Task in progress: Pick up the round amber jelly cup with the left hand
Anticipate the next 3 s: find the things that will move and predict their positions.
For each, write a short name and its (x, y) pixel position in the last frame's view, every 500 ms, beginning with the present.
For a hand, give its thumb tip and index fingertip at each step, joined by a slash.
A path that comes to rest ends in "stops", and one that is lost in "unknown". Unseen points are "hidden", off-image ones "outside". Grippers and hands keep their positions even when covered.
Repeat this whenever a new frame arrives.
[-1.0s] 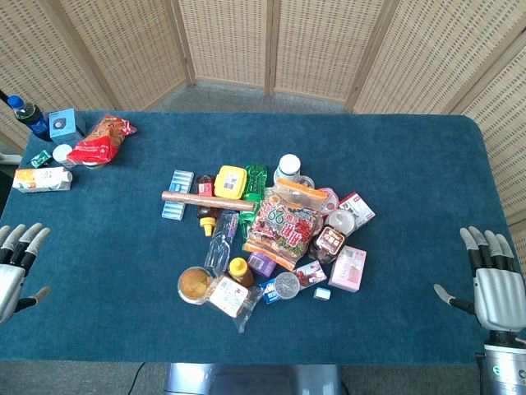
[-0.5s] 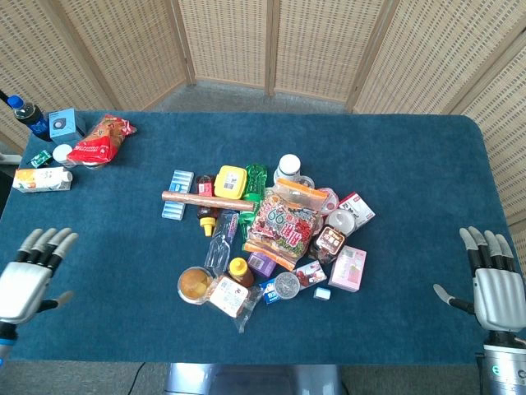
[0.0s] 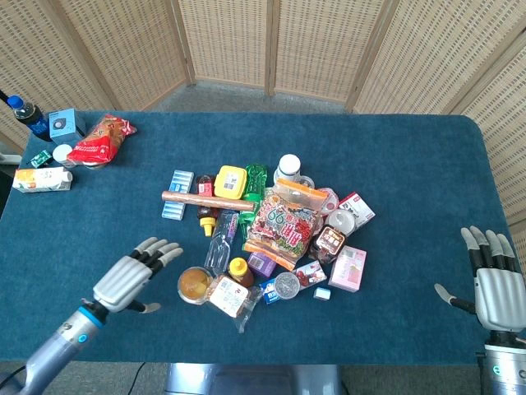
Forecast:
round amber jelly cup: (195, 286) (195, 286) (195, 286) (195, 286) (193, 291) (189, 285) (178, 262)
left hand: (159, 306)/(181, 250) (181, 314)/(205, 258) (174, 323)/(202, 268) (178, 326)/(208, 272) (191, 310)/(209, 277) (184, 303)/(201, 265) (173, 283)/(186, 239)

